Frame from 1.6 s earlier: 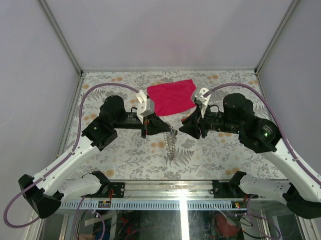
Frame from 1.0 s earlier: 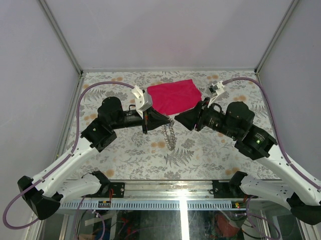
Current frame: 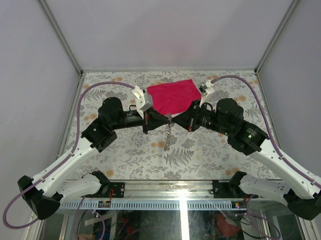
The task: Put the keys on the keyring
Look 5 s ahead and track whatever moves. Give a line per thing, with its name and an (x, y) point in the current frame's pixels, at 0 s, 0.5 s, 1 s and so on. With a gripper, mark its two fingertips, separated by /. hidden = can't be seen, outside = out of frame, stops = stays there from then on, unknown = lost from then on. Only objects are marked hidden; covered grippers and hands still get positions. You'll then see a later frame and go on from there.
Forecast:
large metal keyring with clips: (168, 133) (167, 132) (167, 132) (166, 132) (168, 134) (169, 136) (169, 140) (168, 140) (168, 140) (168, 141) (172, 143)
key with black tag: (172, 124) (171, 125) (171, 126) (170, 127) (171, 129) (173, 131) (172, 137) (172, 138) (171, 138) (172, 138) (176, 139)
robot's left gripper: (170, 120)/(170, 120) (171, 121)/(171, 121) (170, 121)/(170, 121) (170, 122)/(170, 122) (170, 121)/(170, 121) (171, 122)/(171, 122) (172, 130)/(172, 130) (172, 131)/(172, 131) (172, 131)/(172, 131) (171, 129)/(171, 131) (171, 121)/(171, 125)
robot's right gripper: (173, 118)/(173, 118) (174, 119)/(174, 119) (173, 120)/(173, 120) (171, 122)/(171, 122) (175, 124)/(178, 122) (175, 127)/(179, 120) (175, 133)/(177, 127) (171, 134)/(172, 128) (169, 133)/(170, 131) (170, 132)/(170, 132) (175, 134)/(175, 134)

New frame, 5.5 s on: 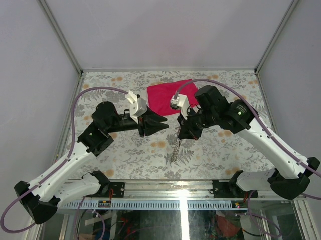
large metal keyring with clips: (177, 144) (172, 149) (170, 151) (168, 150) (167, 150) (167, 150) (166, 150) (166, 150) (167, 149) (169, 146) (169, 138)
key with black tag: (180, 142) (176, 145) (174, 148) (173, 148) (173, 147) (172, 147) (172, 147) (172, 147) (172, 146) (173, 142) (173, 131)
robot's left gripper: (169, 121)/(169, 125) (167, 127)/(168, 131) (168, 132)/(169, 138) (170, 136)/(170, 142) (171, 138)/(170, 142) (171, 138)/(171, 141) (171, 137)/(171, 141) (171, 137)/(171, 141) (170, 141)/(170, 141) (171, 138)/(171, 138) (170, 127)/(170, 127)
robot's right gripper: (179, 137)/(179, 137) (176, 142)/(176, 142) (175, 144)/(175, 144) (174, 143)/(174, 143) (173, 142)/(173, 142) (173, 142)/(173, 142) (172, 143)/(172, 143) (172, 143)/(172, 143) (172, 143)/(172, 143) (172, 136)/(174, 131) (176, 122)/(181, 118)

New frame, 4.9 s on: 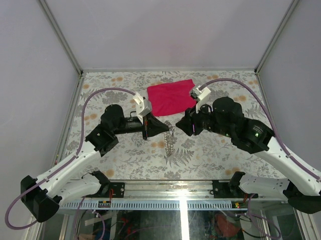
large metal keyring with clips: (169, 139) (171, 136) (170, 135) (169, 135) (168, 135) (168, 135) (168, 135) (168, 138) (169, 143) (169, 146) (165, 149)
key with black tag: (173, 132) (173, 128) (172, 127) (172, 127) (171, 128) (170, 129) (170, 130) (172, 134) (172, 140) stops
robot's left gripper: (170, 129)/(170, 129) (170, 124)/(170, 124) (169, 123)/(169, 123) (169, 123)/(169, 123) (169, 124)/(169, 124) (169, 124)/(169, 124) (169, 124)/(169, 124) (169, 128)/(169, 128) (171, 134)/(171, 134) (171, 136)/(171, 136) (171, 137)/(171, 137)
robot's right gripper: (176, 124)/(182, 119) (173, 121)/(178, 119) (174, 121)/(175, 120) (174, 121)/(174, 121) (173, 122)/(173, 122) (171, 124)/(171, 124) (172, 124)/(175, 123) (177, 129)/(181, 122) (173, 138)/(174, 131) (171, 139)/(172, 134) (170, 139)/(170, 137)

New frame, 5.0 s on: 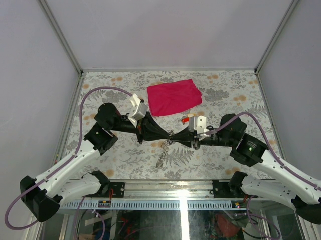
large metal keyring with clips: (165, 149) (167, 145) (168, 147) (168, 146) (172, 151) (174, 155) (172, 154) (170, 151) (168, 151) (168, 147) (169, 140)
key with black tag: (170, 142) (174, 143) (175, 144) (174, 145) (177, 151) (178, 155) (174, 153) (172, 152) (172, 151) (171, 146) (170, 136)
robot's left gripper: (171, 137)/(171, 137) (170, 132)/(170, 135) (168, 126)/(169, 130) (166, 128)/(167, 132) (166, 129)/(167, 133) (167, 132)/(168, 137) (170, 136)/(170, 142) (170, 138)/(170, 144) (171, 140)/(171, 143) (172, 142)/(172, 142) (170, 133)/(170, 133)
robot's right gripper: (170, 138)/(170, 137) (173, 138)/(173, 138) (174, 140)/(174, 140) (173, 138)/(173, 138) (176, 146)/(176, 146) (177, 150)/(177, 150) (173, 148)/(173, 148) (173, 146)/(173, 146) (172, 146)/(172, 146) (173, 144)/(173, 144) (172, 132)/(179, 124)

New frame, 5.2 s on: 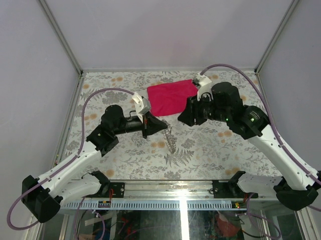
large metal keyring with clips: (169, 137) (168, 134) (166, 131) (165, 129) (164, 129) (164, 129) (164, 129) (164, 130) (163, 131) (164, 134) (165, 136)
key with black tag: (170, 132) (169, 129) (169, 126) (168, 124) (167, 123) (166, 123) (166, 124) (166, 126) (167, 128) (168, 130) (169, 132)
robot's left gripper: (168, 126)/(168, 126) (166, 117)/(166, 117) (165, 117)/(165, 117) (165, 117)/(165, 117) (165, 117)/(165, 117) (165, 117)/(165, 117) (165, 117)/(165, 117) (164, 117)/(164, 117) (165, 121)/(165, 121) (167, 124)/(167, 124) (167, 125)/(167, 125)
robot's right gripper: (178, 118)/(184, 115) (169, 114)/(173, 113) (169, 116)/(172, 115) (168, 118)/(170, 118) (168, 118)/(168, 118) (169, 118)/(169, 118) (168, 120)/(168, 120) (169, 119)/(171, 118) (175, 124)/(178, 118) (174, 127)/(175, 121) (171, 129)/(171, 123)

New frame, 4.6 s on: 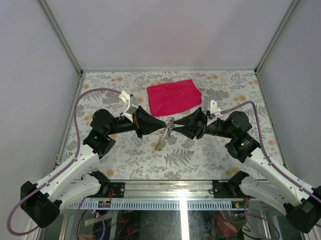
large metal keyring with clips: (165, 134) (166, 136) (166, 138) (166, 138) (170, 136) (169, 138) (166, 144) (168, 148) (167, 150) (169, 149) (170, 148)
key with black tag: (169, 130) (169, 132) (169, 134) (169, 133) (174, 134) (173, 136) (170, 143) (170, 147) stops
robot's left gripper: (167, 124)/(167, 124) (167, 125)/(167, 125) (168, 125)/(168, 125) (168, 125)/(168, 125) (168, 121)/(168, 125) (165, 122)/(166, 127) (158, 123)/(160, 128) (161, 127)/(163, 133) (165, 133)/(165, 138) (166, 136)/(166, 139) (167, 139)/(167, 140)
robot's right gripper: (173, 128)/(174, 122) (170, 129)/(171, 123) (169, 129)/(169, 125) (168, 127)/(168, 127) (172, 129)/(172, 129) (174, 131)/(174, 131) (163, 136)/(163, 136) (169, 142)/(169, 142) stops

